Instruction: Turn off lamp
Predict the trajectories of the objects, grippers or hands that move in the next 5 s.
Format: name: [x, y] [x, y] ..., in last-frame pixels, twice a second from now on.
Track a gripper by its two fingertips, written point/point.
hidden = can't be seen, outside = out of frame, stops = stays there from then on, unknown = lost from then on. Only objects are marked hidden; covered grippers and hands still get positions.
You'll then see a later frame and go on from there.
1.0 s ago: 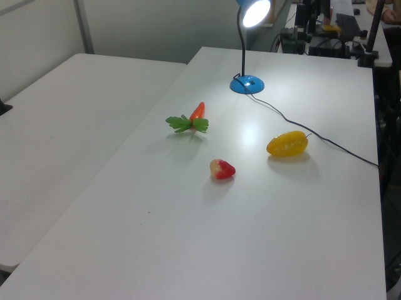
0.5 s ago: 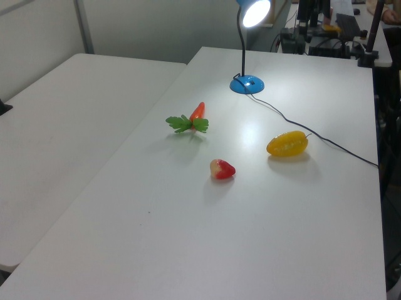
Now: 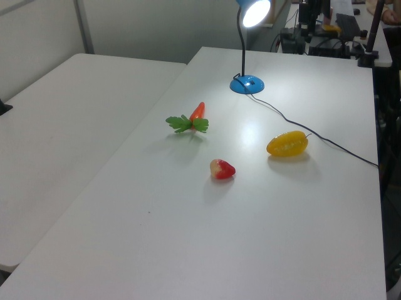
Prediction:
gripper: [311, 31]/[305, 36] [304, 36]/[303, 36] [291, 39]/[291, 39] [281, 52]/[281, 52] [271, 61]/[271, 61] [265, 65]/[264, 65] [262, 67]/[262, 67] [258, 74]/[258, 74] [256, 79]/[256, 79] [253, 82]/[253, 82] [253, 82]/[253, 82]

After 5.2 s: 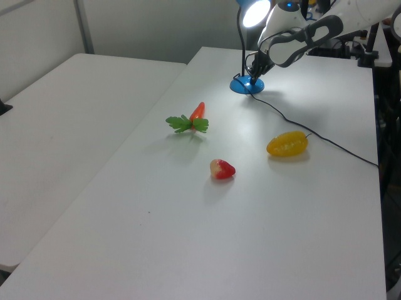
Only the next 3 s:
gripper: [253, 82]/[253, 82] [253, 83]/[253, 83] [255, 84]/[255, 84] [261, 72]/[261, 72] [269, 72]/[269, 72] [302, 58]/[302, 58] [311, 49]/[308, 54]

